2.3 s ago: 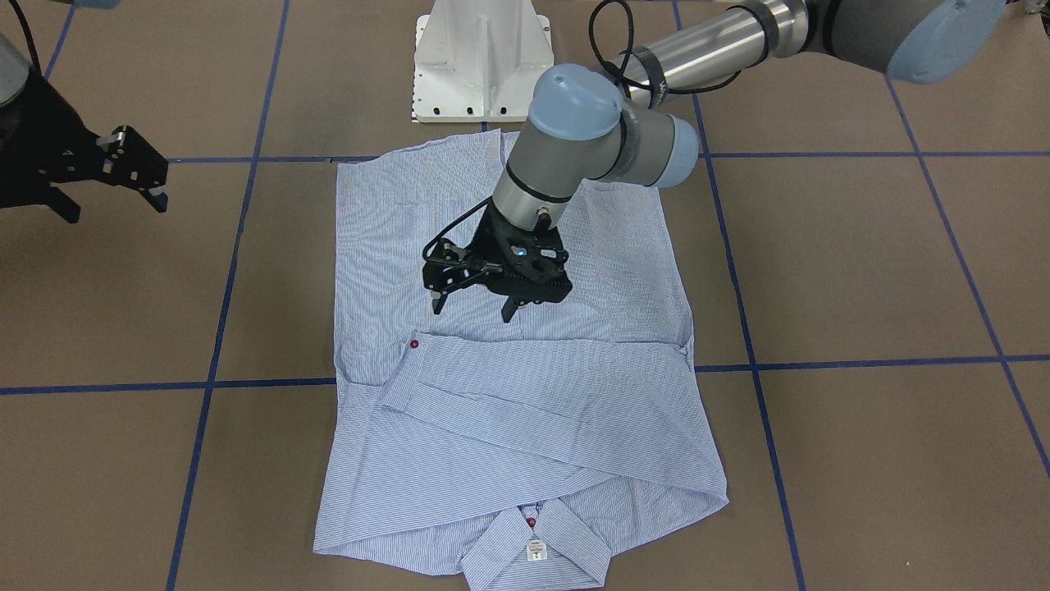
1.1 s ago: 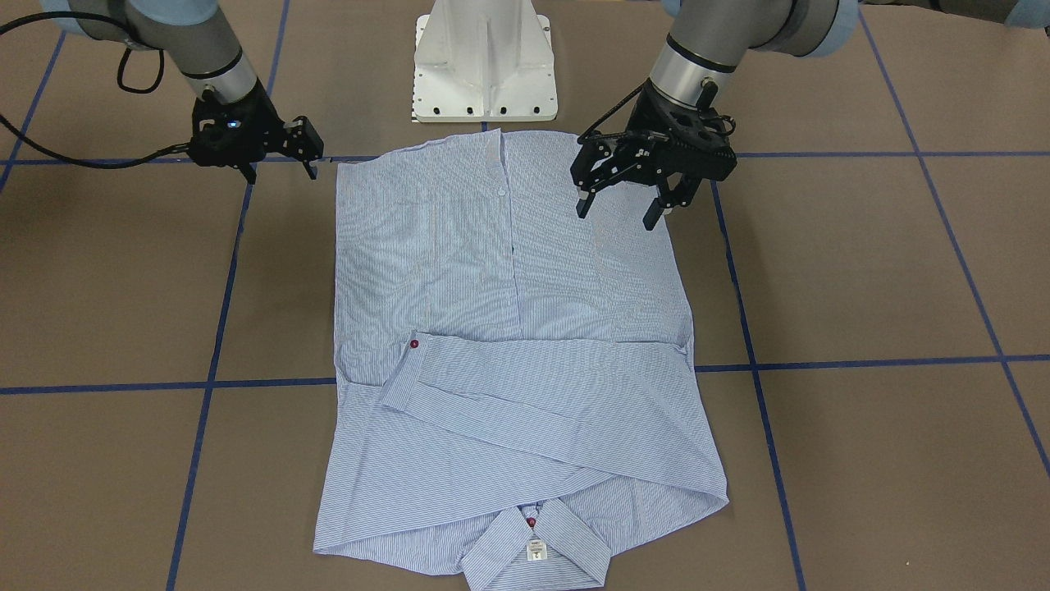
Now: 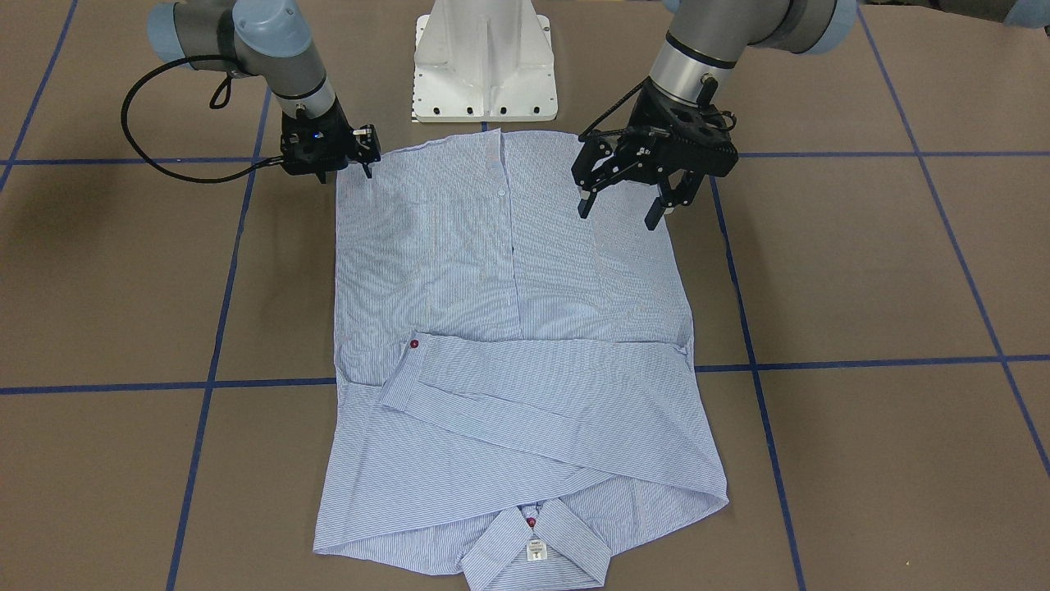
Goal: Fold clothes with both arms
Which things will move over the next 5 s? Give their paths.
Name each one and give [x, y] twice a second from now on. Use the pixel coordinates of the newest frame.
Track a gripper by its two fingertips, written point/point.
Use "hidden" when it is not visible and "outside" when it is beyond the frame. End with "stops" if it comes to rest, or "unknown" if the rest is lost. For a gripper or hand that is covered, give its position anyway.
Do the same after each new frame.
robot's left gripper: [646, 228]/[584, 217] [645, 230]/[583, 219] [644, 229]/[582, 218] [644, 228]/[582, 217] [643, 228]/[581, 216] [643, 228]/[581, 216] [654, 224]/[596, 218] [658, 195]/[608, 198] [664, 170]/[619, 178] [661, 160]/[624, 168] [663, 158]/[632, 165]
robot's right gripper: [368, 175]/[326, 180] [367, 175]/[327, 179] [364, 174]/[330, 178] [360, 175]/[334, 178] [351, 175]/[340, 176] [349, 173]/[349, 173] [357, 167]/[357, 167] [363, 156]/[362, 156] stops

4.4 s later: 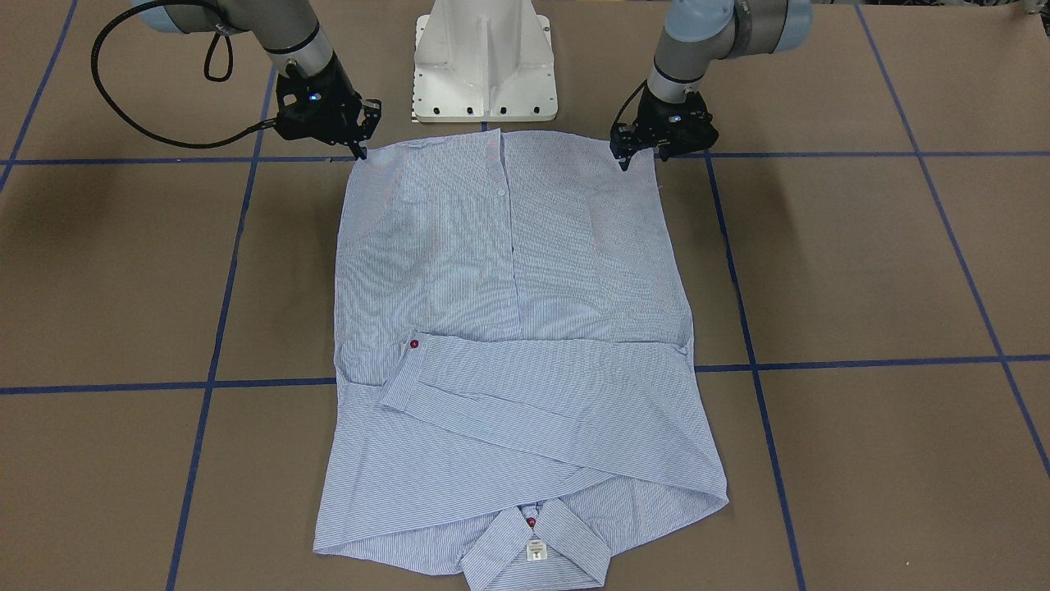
light blue striped shirt: [517, 361] [517, 361] [517, 361] [517, 361] [517, 361] [517, 361] [517, 360] [514, 353] [495, 317] stops
robot's left gripper: [661, 160]/[623, 168] [663, 158]/[631, 165] [659, 153]/[631, 159] [655, 150]/[630, 155] [656, 151]/[635, 155] [653, 152]/[639, 155] [645, 152]/[644, 152] [641, 133]/[641, 133] [629, 101]/[629, 101] [607, 73]/[607, 73] [591, 116]/[591, 116]
robot's right gripper: [363, 157]/[363, 157] [362, 157]/[362, 157] [359, 158]/[359, 158] [358, 159]/[357, 159] [359, 158]/[358, 158] [358, 158]/[357, 158] [355, 159]/[354, 159] [353, 147]/[352, 147] [324, 96]/[323, 96] [318, 83]/[318, 83] [329, 123]/[329, 123]

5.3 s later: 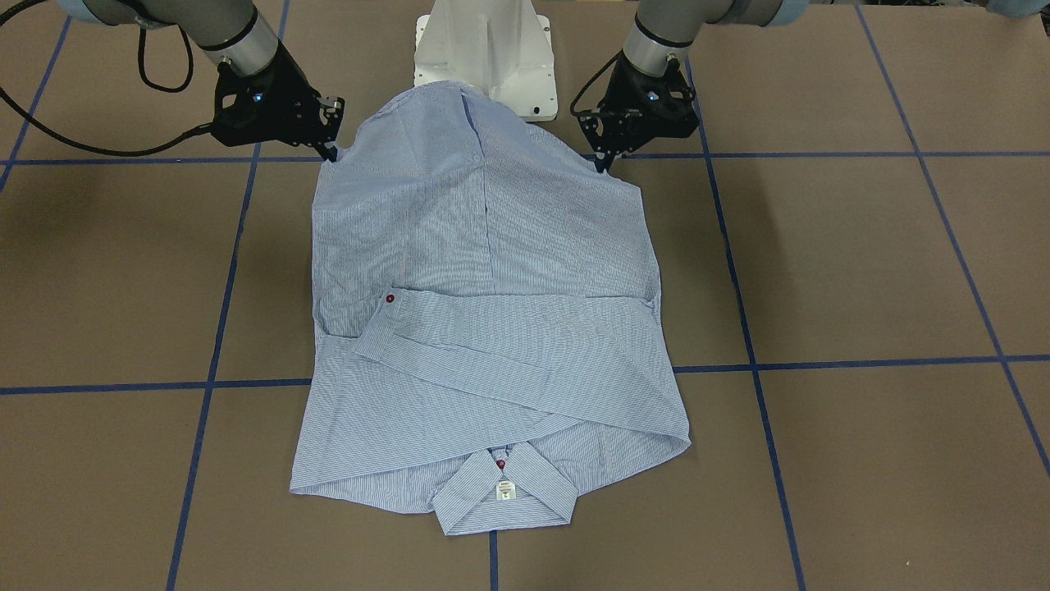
light blue striped shirt: [489, 323] [490, 354] [491, 374] [492, 384] [492, 391] stops
robot's left gripper: [601, 171]/[600, 171] [634, 257]/[633, 257] [638, 306]/[638, 306] [662, 328]/[662, 328] [669, 370]/[668, 370] [682, 394]/[681, 394] [686, 412]/[686, 412] [690, 416]/[690, 416] [688, 416]/[688, 416] [716, 422]/[691, 425] [764, 408]/[709, 412]
robot's right gripper: [334, 160]/[333, 160] [338, 254]/[337, 254] [334, 340]/[333, 340] [316, 400]/[316, 400] [303, 443]/[302, 443] [296, 469]/[295, 469] [291, 469]/[291, 469] [285, 467]/[285, 467] [297, 467]/[297, 467] [316, 462]/[285, 459] [312, 394]/[252, 396]

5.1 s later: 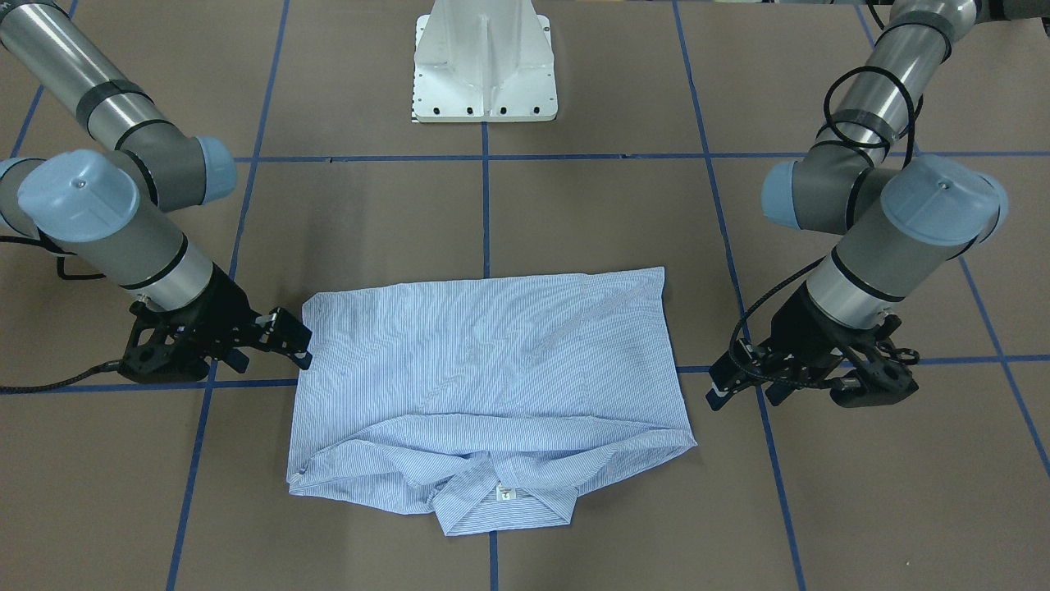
light blue striped shirt: [491, 394] [491, 394] [491, 394] [491, 394] [461, 352] [427, 303] [392, 254] stops
robot's left gripper: [767, 402]/[712, 406] [769, 395]/[714, 397] [770, 395]/[715, 397] [770, 395]/[715, 397] [773, 393]/[719, 395] [774, 390]/[720, 392] [770, 387]/[716, 389] [694, 328]/[643, 327] [614, 262]/[568, 264] [599, 235]/[557, 242] [598, 241]/[563, 248]
robot's right gripper: [308, 366]/[249, 369] [332, 315]/[281, 320] [342, 310]/[300, 315] [324, 307]/[322, 307] [306, 250]/[305, 250] [291, 139]/[291, 140] [311, 85]/[307, 87] [344, 122]/[305, 144] [346, 152]/[298, 179] [342, 159]/[292, 186] [341, 161]/[292, 187]

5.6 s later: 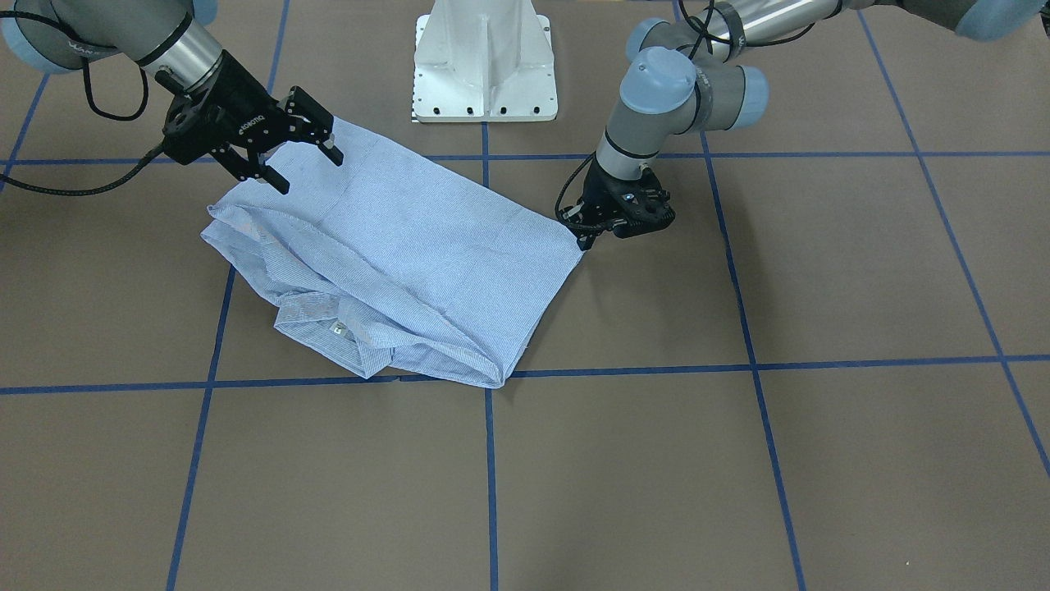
light blue striped shirt: [390, 254] [415, 275] [439, 295] [452, 318] [459, 341] stops
robot's left gripper: [583, 247]/[582, 248] [603, 266]/[603, 266] [616, 366]/[615, 366] [586, 453]/[585, 454] [585, 486]/[584, 487] [583, 481]/[556, 485] [639, 423]/[582, 425] [731, 364]/[673, 359] [740, 351]/[682, 345] [736, 350]/[678, 344] [730, 349]/[672, 341]
robot's right gripper: [340, 164]/[290, 190] [338, 166]/[288, 192] [336, 168]/[286, 194] [332, 172]/[281, 197] [331, 174]/[280, 199] [339, 180]/[286, 204] [401, 203]/[338, 217] [440, 246]/[378, 255] [451, 271]/[395, 278] [432, 278]/[379, 285] [427, 281]/[375, 288]

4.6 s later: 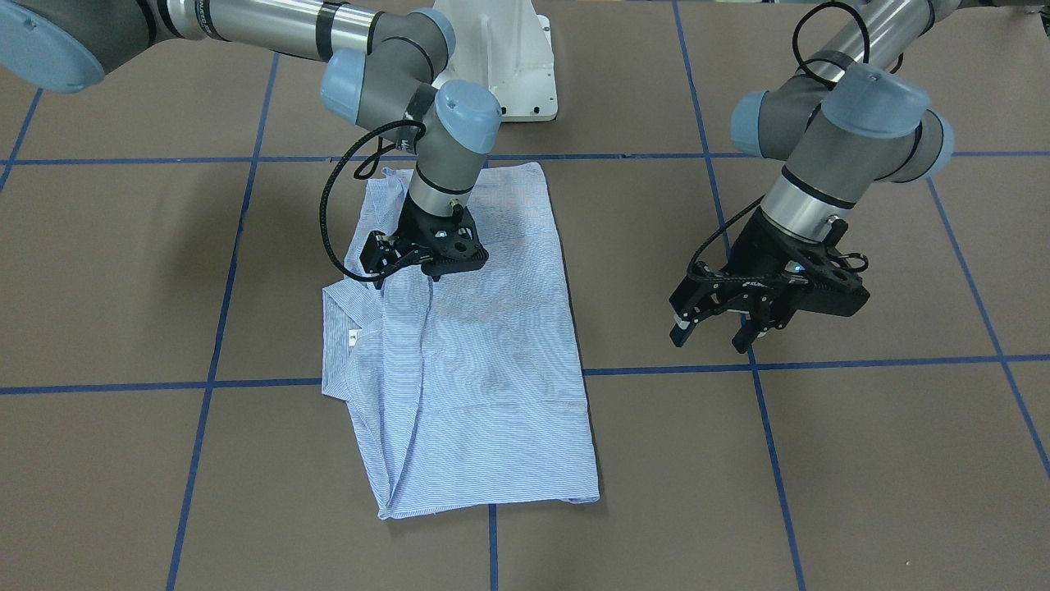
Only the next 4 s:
robot's left gripper: [735, 350]/[677, 344] [729, 348]/[671, 340] [725, 345]/[667, 337] [720, 344]/[661, 336] [711, 337]/[652, 331] [613, 260]/[562, 258] [556, 194]/[510, 198] [559, 179]/[519, 184] [556, 175]/[521, 180]
robot's right gripper: [431, 279]/[378, 286] [426, 282]/[374, 289] [382, 298]/[327, 308] [312, 300]/[250, 312] [315, 281]/[249, 296] [344, 223]/[277, 237] [349, 199]/[285, 212] [353, 189]/[291, 203] [354, 188]/[292, 202]

